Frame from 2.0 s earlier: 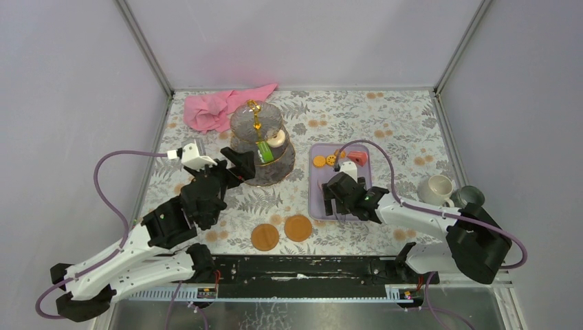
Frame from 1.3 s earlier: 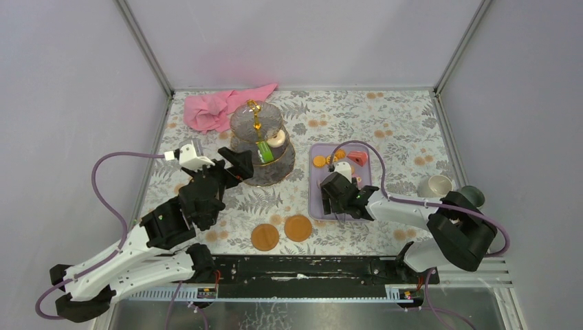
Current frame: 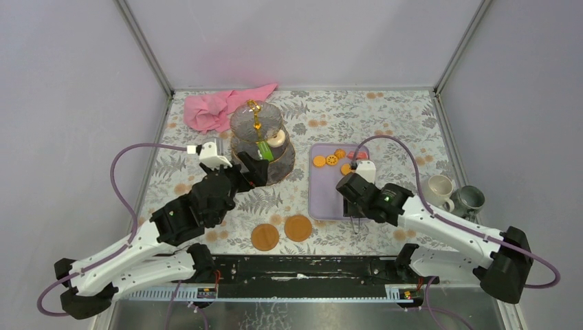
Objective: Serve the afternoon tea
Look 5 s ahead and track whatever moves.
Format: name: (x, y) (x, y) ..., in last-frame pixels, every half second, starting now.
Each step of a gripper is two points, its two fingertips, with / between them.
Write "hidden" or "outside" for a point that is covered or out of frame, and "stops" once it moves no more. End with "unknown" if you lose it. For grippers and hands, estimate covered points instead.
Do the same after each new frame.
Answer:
metal tongs: (357, 202) (360, 210) (362, 218) (362, 221) (363, 218) (363, 214) (363, 211) (363, 210) (363, 211) (352, 214) (325, 210)
robot's left gripper: (242, 165)/(267, 160) (250, 169)/(274, 166) (255, 168)/(278, 166) (256, 168)/(278, 166) (258, 168)/(280, 166) (259, 168)/(281, 166) (259, 168)/(281, 166) (259, 168)/(280, 166) (258, 168)/(280, 166) (255, 167)/(277, 164) (249, 165)/(272, 161)
robot's right gripper: (347, 208)/(359, 208) (359, 217)/(372, 218) (358, 226)/(372, 227) (354, 226)/(369, 227) (354, 223)/(369, 224) (355, 221)/(370, 222) (354, 218)/(369, 218) (355, 218)/(367, 218) (356, 217)/(367, 217) (346, 222)/(357, 221) (319, 219)/(330, 217)

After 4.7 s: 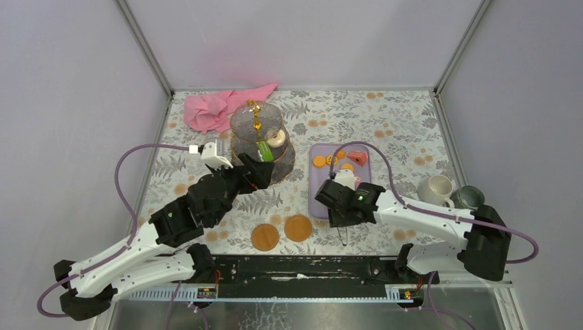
metal tongs: (343, 216) (309, 204) (286, 191) (280, 187) (277, 182) (275, 179) stops
robot's left gripper: (251, 166)/(273, 162) (248, 163)/(270, 159) (231, 155)/(253, 148) (209, 151)/(231, 140) (205, 150)/(228, 139) (205, 150)/(228, 139) (207, 152)/(230, 140) stops
robot's right gripper: (334, 221)/(345, 220) (304, 212)/(315, 209) (284, 205)/(294, 201) (274, 201)/(284, 197) (273, 193)/(283, 189) (273, 189)/(282, 186) (273, 188)/(283, 185) (277, 189)/(287, 186) (278, 187)/(287, 184) (273, 183)/(283, 180) (271, 184)/(285, 180)

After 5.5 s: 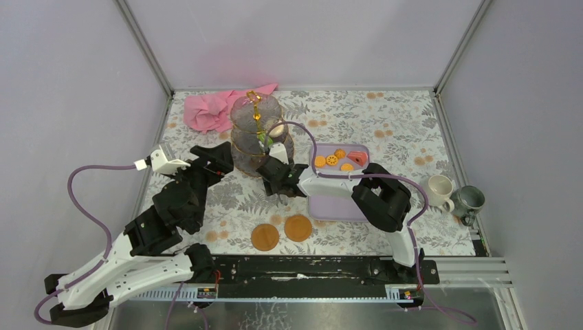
robot's left gripper: (208, 155)/(229, 142) (209, 155)/(229, 142) (209, 155)/(229, 142) (209, 155)/(229, 142) (209, 155)/(229, 143) (210, 155)/(231, 143) (211, 156)/(231, 144) (214, 157)/(236, 145) (218, 157)/(241, 146) stops
robot's right gripper: (272, 187)/(288, 182) (274, 191)/(291, 186) (275, 194)/(293, 189) (279, 194)/(291, 192) (280, 197)/(291, 194) (284, 191)/(295, 188) (295, 201)/(305, 197) (313, 202)/(323, 199) (340, 206)/(351, 205) (349, 206)/(361, 206) (351, 200)/(362, 201)

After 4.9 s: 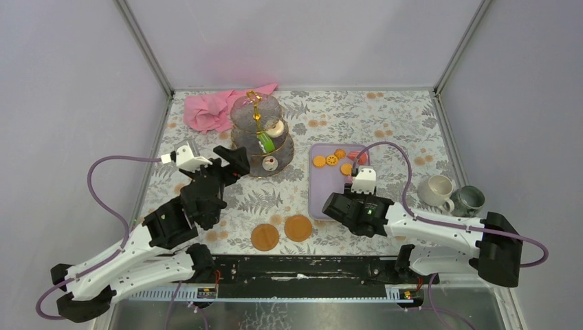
round pink cake: (354, 181) hidden hidden hidden hidden (315, 168) hidden hidden hidden hidden hidden
robot's right gripper: (352, 201)/(363, 202) (349, 197)/(360, 198) (348, 195)/(359, 196) (349, 197)/(358, 197) (343, 196)/(352, 196) (326, 192)/(335, 191) (302, 181)/(310, 179) (292, 170)/(300, 168) (287, 165)/(295, 163) stops

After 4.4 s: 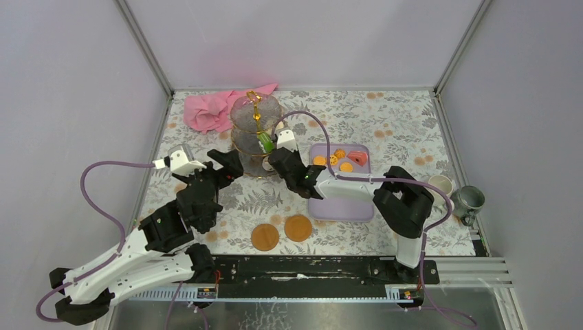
robot's left gripper: (213, 161)/(236, 150) (214, 161)/(237, 150) (214, 161)/(237, 150) (214, 161)/(238, 150) (216, 160)/(240, 149) (217, 159)/(241, 148) (217, 159)/(241, 148) (217, 159)/(240, 148) (218, 160)/(241, 149) (223, 159)/(247, 149) (226, 159)/(250, 149)
robot's right gripper: (284, 161)/(291, 159) (284, 162)/(292, 159) (284, 163)/(294, 159) (286, 164)/(296, 160) (289, 162)/(299, 158) (292, 165)/(302, 162) (299, 164)/(309, 161) (325, 165)/(336, 164) (350, 168)/(361, 168) (361, 162)/(372, 163) (359, 161)/(370, 162)

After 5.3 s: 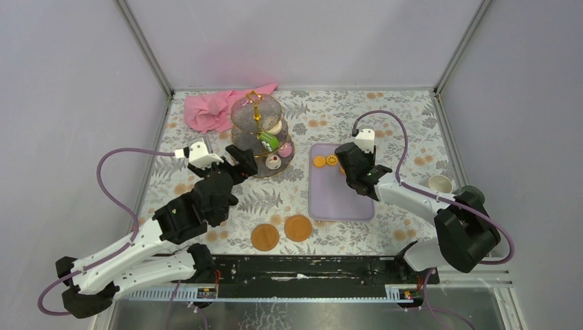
red cake slice: hidden hidden hidden hidden hidden (302, 163) (275, 159) (251, 156) (246, 156) (247, 148) (247, 147)
metal tongs: hidden hidden hidden hidden hidden (318, 182) (291, 177) (267, 173) (262, 172) (264, 165) (266, 164)
robot's left gripper: (226, 158)/(250, 149) (226, 158)/(250, 149) (224, 158)/(248, 148) (223, 158)/(247, 148) (222, 157)/(246, 147) (213, 156)/(236, 144) (209, 156)/(232, 144) (205, 156)/(229, 144) stops
robot's right gripper: (358, 162)/(368, 162) (358, 163)/(366, 164) (360, 162)/(367, 162) (356, 164)/(364, 164) (342, 174)/(350, 173) (310, 174)/(318, 171) (278, 168)/(286, 165) (261, 165)/(269, 162) (257, 162)/(265, 159) (258, 157)/(266, 154) (259, 156)/(267, 154)

